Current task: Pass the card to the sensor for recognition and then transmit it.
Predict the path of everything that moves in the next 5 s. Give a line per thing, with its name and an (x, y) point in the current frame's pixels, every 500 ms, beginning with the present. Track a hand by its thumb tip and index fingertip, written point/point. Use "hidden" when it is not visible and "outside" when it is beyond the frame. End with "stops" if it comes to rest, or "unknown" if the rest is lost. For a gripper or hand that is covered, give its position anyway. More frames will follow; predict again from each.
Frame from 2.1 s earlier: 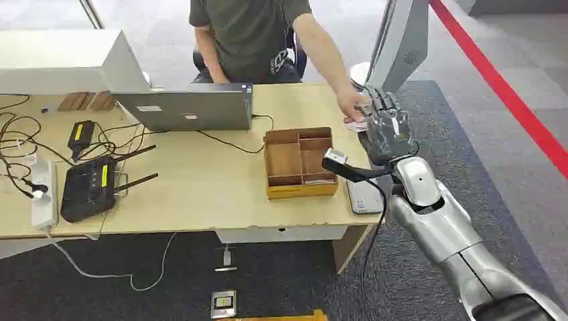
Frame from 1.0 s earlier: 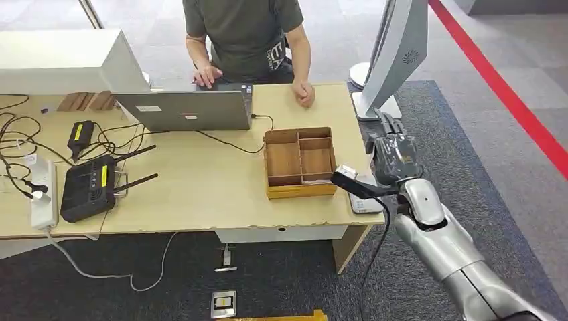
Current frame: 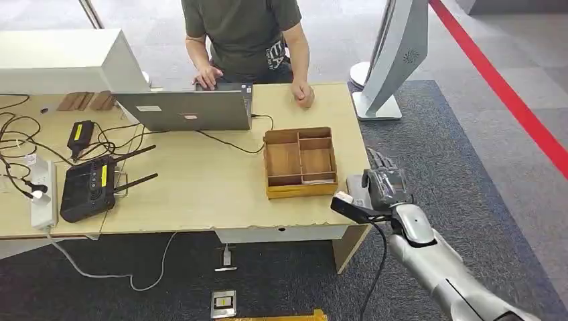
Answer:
robot hand: (364, 184)/(367, 148) (363, 183)/(367, 148) (363, 182)/(367, 147) (347, 152)/(348, 113) (327, 115)/(324, 69) (307, 106)/(306, 59) (308, 113)/(307, 67) (319, 132)/(318, 84) (347, 162)/(346, 111) (348, 196)/(357, 139) (323, 218)/(336, 162)
human hand on the left: (222, 74)/(214, 87) (223, 54)/(218, 56) (223, 33)/(222, 26) (230, 40)/(231, 37) (237, 54)/(240, 59) (235, 79)/(233, 85) (232, 80)/(228, 87) (236, 79)/(233, 86) (241, 74)/(241, 82) (236, 65)/(235, 74) (228, 64)/(219, 74)
human hand on the right: (295, 91)/(300, 98) (295, 91)/(300, 98) (295, 91)/(299, 98) (294, 92)/(298, 99) (294, 92)/(297, 100) (288, 84)/(291, 96) (296, 90)/(292, 100) (295, 85)/(294, 90) (289, 85)/(296, 93) (284, 90)/(289, 105) (283, 91)/(287, 106)

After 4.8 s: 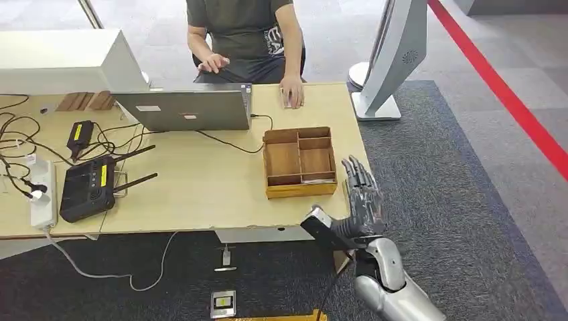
robot hand: (329, 221)/(343, 160) (314, 214)/(326, 164) (308, 211)/(315, 165) (308, 216)/(308, 171) (311, 216)/(303, 172) (316, 208)/(306, 165) (320, 208)/(313, 164) (318, 207)/(314, 162) (317, 207)/(314, 163) (317, 206)/(317, 163) (315, 199)/(319, 161)
human hand on the left: (228, 61)/(219, 70) (228, 69)/(219, 80) (228, 72)/(218, 84) (229, 46)/(223, 49) (227, 12)/(225, 8) (224, 0)/(220, 0) stops

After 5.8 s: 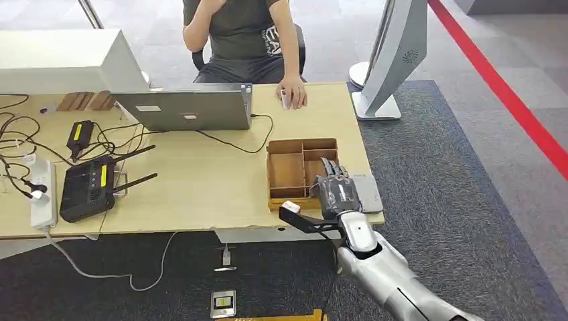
beige patterned card: (323, 185) hidden hidden hidden hidden hidden (290, 88) stops
robot hand: (312, 189)/(322, 158) (295, 155)/(300, 119) (277, 121)/(278, 81) (263, 98)/(261, 56) (265, 98)/(264, 60) (308, 101)/(309, 63) (361, 105)/(365, 67) (459, 150)/(465, 110) (519, 207)/(526, 168) (508, 269)/(514, 234) (477, 310)/(487, 290)
human hand on the left: (225, 0)/(221, 0) (226, 5)/(226, 6) (227, 10)/(230, 13) (228, 19)/(234, 22) (224, 28)/(230, 32) (223, 18)/(229, 21) (224, 4)/(228, 6) (220, 0)/(219, 1) (218, 0)/(214, 0) (220, 0)/(217, 0) (225, 0)/(229, 1)
human hand on the right: (279, 94)/(288, 106) (276, 89)/(285, 100) (274, 85)/(282, 93) (272, 80)/(277, 90) (265, 80)/(267, 92) (272, 80)/(276, 91) (284, 81)/(289, 89) (284, 86)/(291, 89) (283, 90)/(290, 90) (283, 90)/(290, 90) (285, 82)/(295, 85)

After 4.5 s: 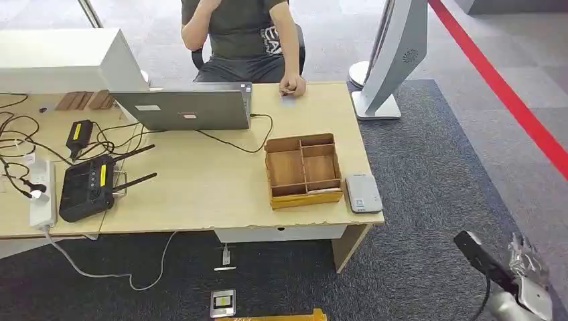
beige patterned card: (291, 89) (292, 86) (295, 88) (303, 107) (323, 152) (327, 188) stops
robot hand: (508, 269)/(514, 234) (477, 310)/(487, 290) outside outside outside outside outside outside outside outside outside
human hand on the left: (220, 0)/(217, 0) (225, 0)/(229, 1) (250, 36)/(253, 41) (270, 65)/(273, 71) (274, 73)/(277, 79) (275, 74)/(278, 80) stops
human hand on the right: (283, 90)/(290, 90) (285, 82)/(295, 85) (291, 84)/(298, 86) (302, 94)/(307, 99) (319, 138)/(320, 146) (323, 165)/(322, 179) (324, 160)/(328, 174) (320, 177)/(322, 193) (320, 178)/(322, 194) (320, 171)/(323, 186) (306, 142)/(313, 152)

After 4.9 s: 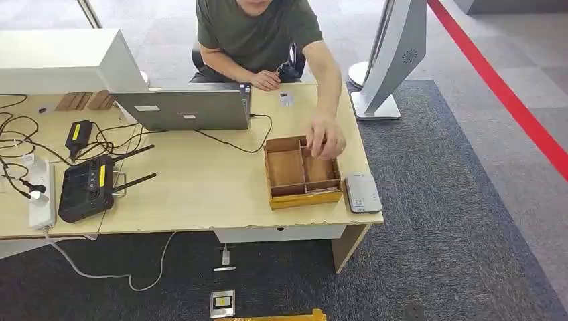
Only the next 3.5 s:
white card: (288, 98) (288, 98) (288, 98) (288, 98) (289, 100) (296, 110) (302, 119) (306, 125)
human hand on the left: (277, 75)/(280, 82) (277, 75)/(280, 82) (275, 74)/(279, 80) (274, 68)/(276, 76) (263, 57)/(268, 67) (258, 57)/(262, 66) (253, 56)/(256, 65) (249, 55)/(253, 65)
human hand on the right: (309, 145)/(314, 156) (296, 132)/(306, 137) (296, 132)/(306, 135) (293, 119)/(304, 128) (279, 91)/(286, 105) (287, 108)/(297, 116) (294, 125)/(307, 127) (298, 135)/(313, 133)

